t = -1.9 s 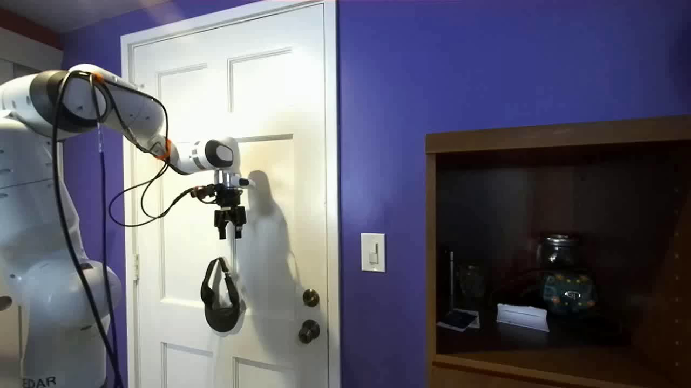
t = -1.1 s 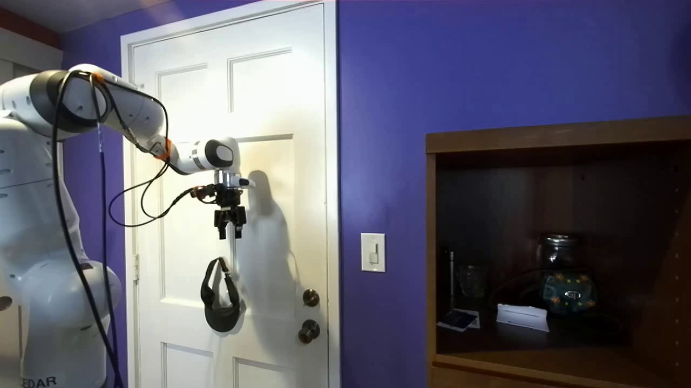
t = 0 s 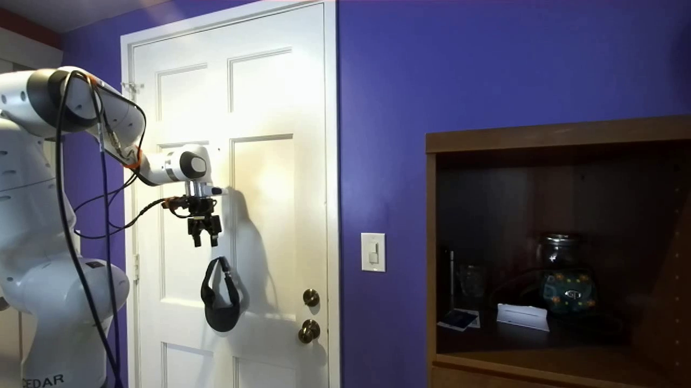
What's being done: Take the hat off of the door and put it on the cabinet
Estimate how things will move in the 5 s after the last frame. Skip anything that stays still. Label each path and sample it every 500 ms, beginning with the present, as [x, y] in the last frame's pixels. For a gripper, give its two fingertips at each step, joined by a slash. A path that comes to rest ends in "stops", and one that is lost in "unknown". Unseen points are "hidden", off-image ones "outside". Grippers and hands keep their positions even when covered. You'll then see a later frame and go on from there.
gripper: [215, 246]/[200, 246] [214, 247]/[199, 248] [208, 262]/[194, 259] [209, 272]/[196, 264] [211, 274]/[197, 266] [217, 266]/[203, 258] [215, 267]/[200, 258] [213, 267]/[204, 262] [211, 267]/[210, 266] [215, 264]/[214, 263] [215, 257]/[213, 256]

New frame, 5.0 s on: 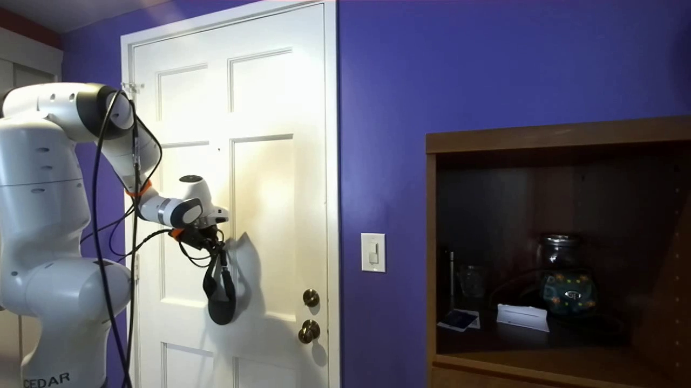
black visor hat: [220, 289] [221, 278] [225, 274] [230, 272] [242, 266] [273, 248] [292, 236] [308, 226] [320, 217] [325, 209] [334, 201]
gripper: [215, 257]/[213, 256] [218, 246]/[217, 246] [221, 241]/[220, 240] [221, 240]/[220, 239] [241, 232]/[240, 232] [270, 210]/[270, 210] [271, 209]/[270, 209] [289, 194]/[289, 193] [318, 173]/[317, 173] [323, 169]/[322, 168] [342, 155]/[341, 155]

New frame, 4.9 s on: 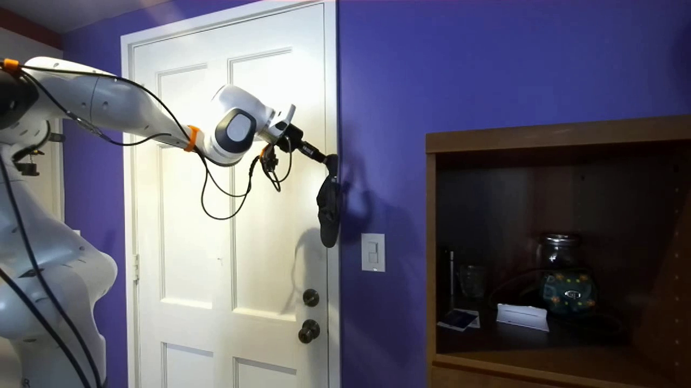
black visor hat: [329, 204] [347, 195] [365, 185] [383, 176] [397, 159] [418, 126] [434, 101] [440, 96] [447, 102] [456, 111] [457, 113]
gripper: [332, 164]/[332, 164] [367, 131]/[367, 131] [377, 126]/[377, 126] [377, 126]/[377, 126] [392, 111]/[391, 111] [412, 85]/[411, 85] [449, 44]/[448, 44] [448, 46]/[447, 46] [476, 46]/[475, 45] [490, 73]/[490, 71] [495, 75]/[495, 73]

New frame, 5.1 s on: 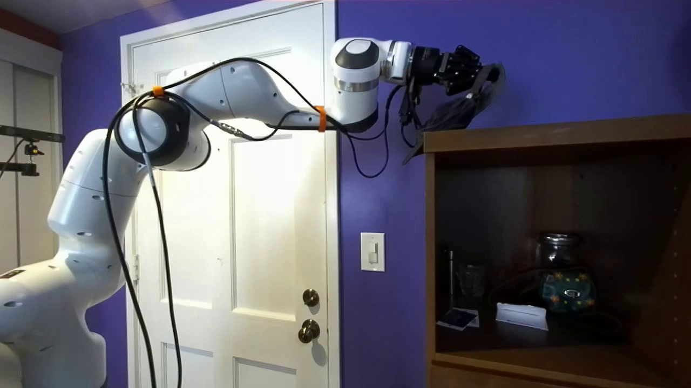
black visor hat: [458, 113] [462, 113] [466, 117] [469, 121] [471, 121] [471, 124] [473, 126] [470, 129] stops
gripper: [497, 75]/[497, 73] [504, 76]/[505, 73] [508, 85]/[509, 83] [510, 93]/[511, 91] [514, 93]/[514, 90] [513, 102]/[513, 99] [514, 108]/[517, 98] [507, 120]/[517, 90] [495, 119]/[512, 80] [487, 112]/[505, 73] [467, 100]/[486, 66]

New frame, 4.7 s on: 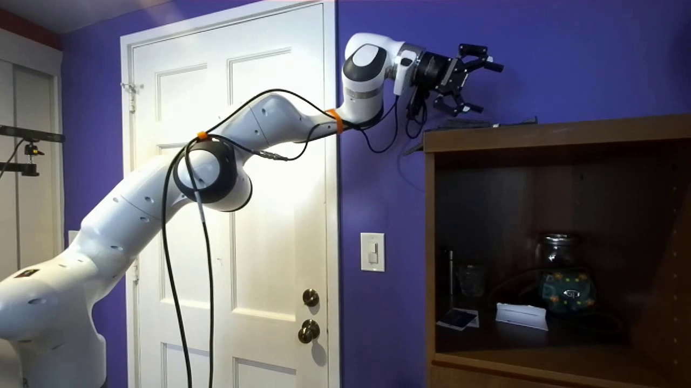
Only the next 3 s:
gripper: [482, 107]/[500, 69] [458, 99]/[479, 69] [439, 100]/[459, 82] [420, 98]/[435, 92] [413, 93]/[424, 92] [412, 91]/[423, 90] [408, 92]/[419, 93]

